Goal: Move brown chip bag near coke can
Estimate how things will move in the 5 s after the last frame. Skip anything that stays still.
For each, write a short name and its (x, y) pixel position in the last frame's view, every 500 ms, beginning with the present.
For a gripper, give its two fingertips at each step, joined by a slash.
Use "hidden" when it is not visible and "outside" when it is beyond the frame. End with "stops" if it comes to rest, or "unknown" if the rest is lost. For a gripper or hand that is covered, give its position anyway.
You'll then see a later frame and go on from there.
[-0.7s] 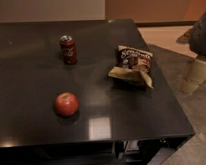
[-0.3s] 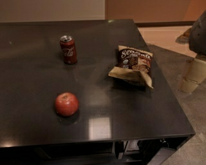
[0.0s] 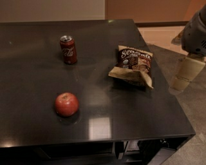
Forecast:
brown chip bag: (133, 66) (133, 66) (133, 66) (133, 66) (133, 66) (133, 66) (133, 66) (133, 64) (129, 61) (121, 58) (111, 56)
robot gripper with tan fingers: (174, 92)/(173, 43) (161, 88)/(168, 45) (149, 85)/(160, 48) (139, 84)/(152, 52) (132, 85)/(144, 55) (131, 83)/(141, 59) (130, 82)/(139, 63) (131, 77)/(136, 68) (128, 70)/(130, 66) (121, 63)/(123, 60) (111, 59)/(113, 57)

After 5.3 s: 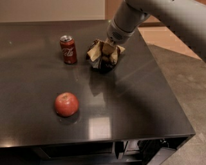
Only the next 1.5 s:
brown chip bag: (104, 55) (99, 55) (94, 54) (93, 57)
robot gripper with tan fingers: (105, 58)/(107, 55) (99, 57)/(101, 54) (94, 56)/(96, 54) (91, 58)/(99, 50)

